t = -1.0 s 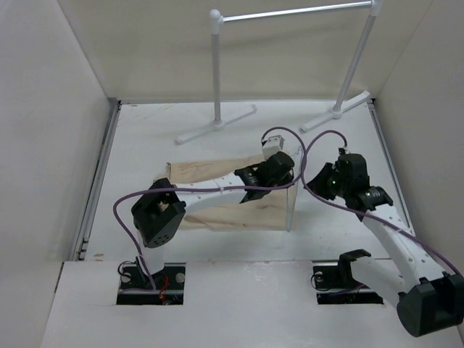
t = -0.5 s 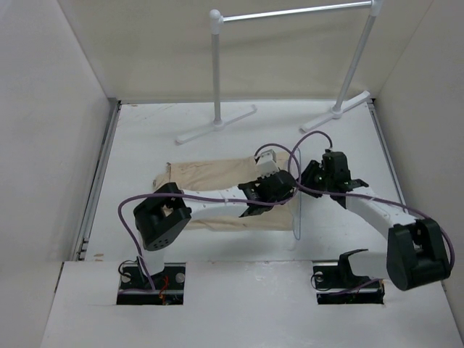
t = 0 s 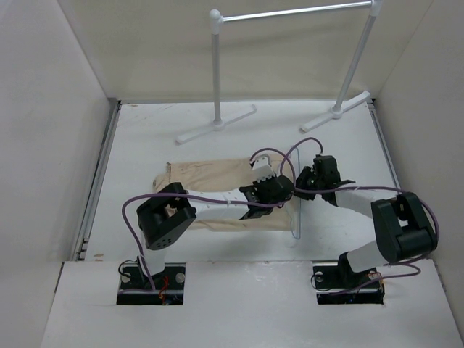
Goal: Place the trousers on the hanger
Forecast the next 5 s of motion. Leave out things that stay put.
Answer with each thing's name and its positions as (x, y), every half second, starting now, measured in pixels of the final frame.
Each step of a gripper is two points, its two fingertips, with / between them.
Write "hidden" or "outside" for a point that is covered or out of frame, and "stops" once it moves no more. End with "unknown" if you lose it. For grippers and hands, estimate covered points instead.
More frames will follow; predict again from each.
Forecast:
beige trousers: (229, 194) (231, 191) (234, 188) (239, 186) (242, 185) (243, 179) (246, 167) (246, 166) (252, 155) (274, 123) (310, 103)
light blue wire hanger: (294, 192) (269, 187) (244, 186) (230, 190) (225, 187) (227, 168) (235, 140) (242, 134) (254, 116) (285, 74) (315, 55)
robot's left gripper: (280, 189)/(282, 188) (255, 192)/(257, 192) (223, 183)/(225, 181) (216, 195)/(218, 194) (213, 186)/(215, 185) (225, 158)/(228, 157) (239, 125)/(242, 124) (245, 123)/(248, 123) (234, 114)/(252, 109) (193, 122)/(210, 111) (181, 168)/(195, 155)
robot's right gripper: (287, 190)/(289, 192) (296, 179)/(296, 179) (300, 180)/(300, 180) (308, 167)/(308, 167) (306, 175)/(306, 175) (300, 167)/(310, 175) (249, 158)/(255, 156) (235, 156)/(236, 156) (243, 147)/(243, 147) (281, 79)/(281, 79) (302, 66)/(302, 66)

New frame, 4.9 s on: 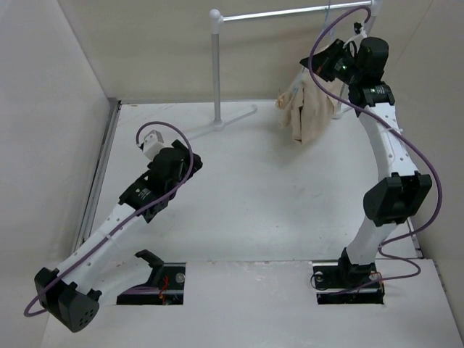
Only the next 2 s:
robot's left gripper: (183, 168)/(198, 156) (178, 176)/(191, 163) (176, 178)/(188, 165) (191, 187)/(209, 176) (203, 191)/(220, 183)
robot's right gripper: (302, 61)/(302, 61) (302, 65)/(308, 71) (315, 67)/(329, 79) (320, 153)/(335, 166) (321, 181)/(336, 197)

